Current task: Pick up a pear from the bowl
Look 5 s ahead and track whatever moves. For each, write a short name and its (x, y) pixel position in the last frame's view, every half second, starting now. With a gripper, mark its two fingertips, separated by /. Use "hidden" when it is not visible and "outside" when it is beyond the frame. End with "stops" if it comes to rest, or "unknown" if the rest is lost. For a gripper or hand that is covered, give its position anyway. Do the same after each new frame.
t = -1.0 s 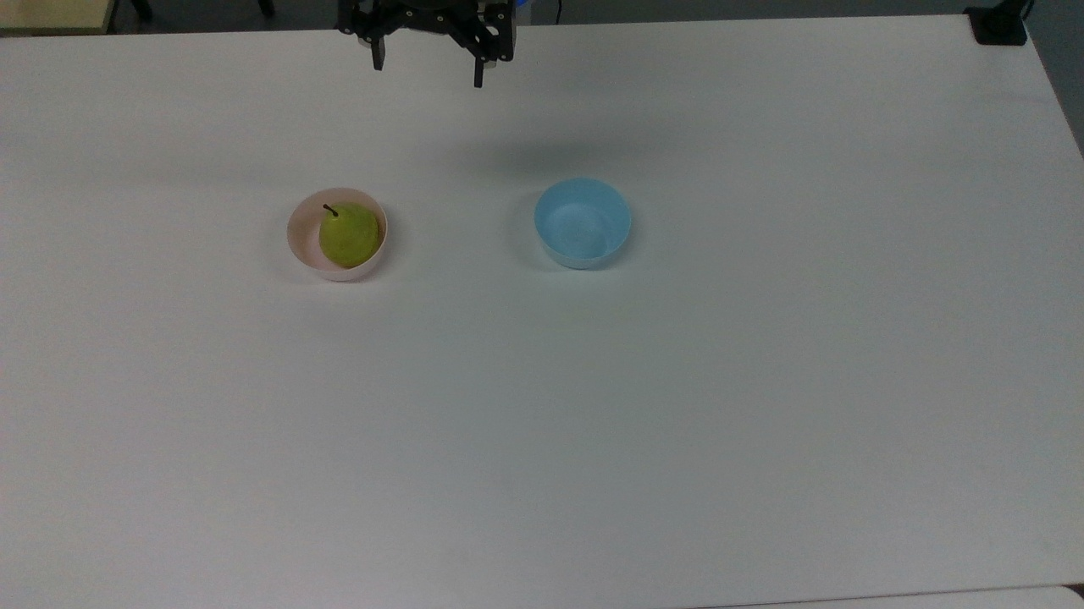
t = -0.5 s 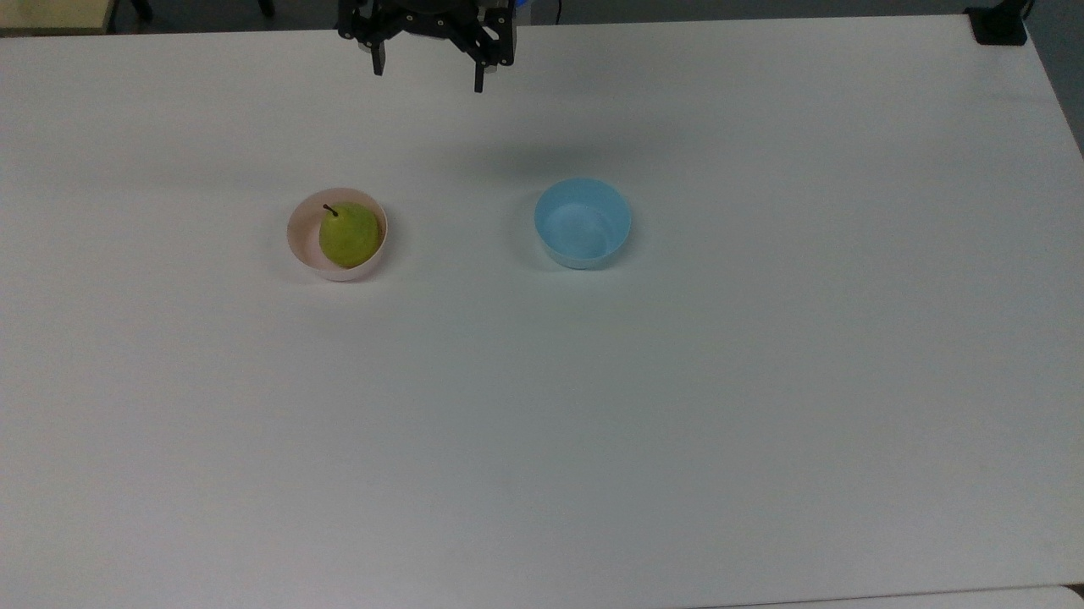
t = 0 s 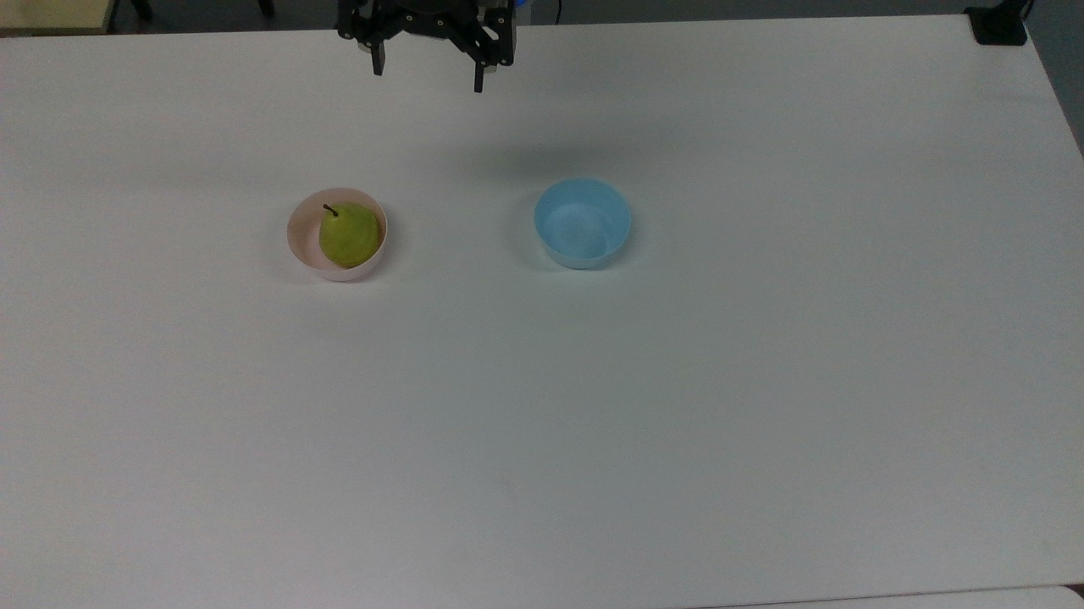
green pear: (349, 235) (349, 235) (349, 235) (349, 235) (349, 235) (349, 235) (349, 235) (346, 235) (338, 221) (295, 197) (219, 199)
black two-finger gripper: (378, 74)/(478, 91) (349, 85)/(449, 102) (310, 112)/(410, 121) (281, 154)/(377, 157) (292, 199)/(380, 201) (294, 224)/(376, 224) (303, 230)/(374, 230) (310, 231)/(370, 231) (308, 216)/(364, 217) (262, 191)/(322, 195) (184, 192)/(245, 198)

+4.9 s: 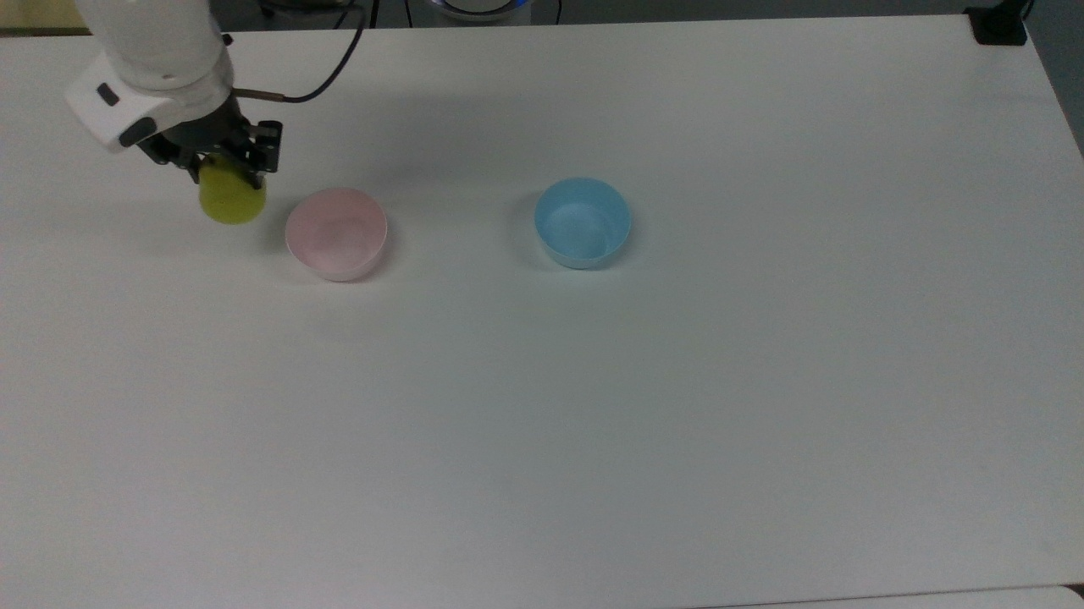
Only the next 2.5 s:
green pear: (232, 189) (186, 224) (167, 244) stops
black two-finger gripper: (196, 183)/(259, 188) (152, 216)/(211, 223) (123, 229)/(193, 239) (140, 210)/(228, 221) (234, 153)/(333, 165) (335, 98)/(440, 113)

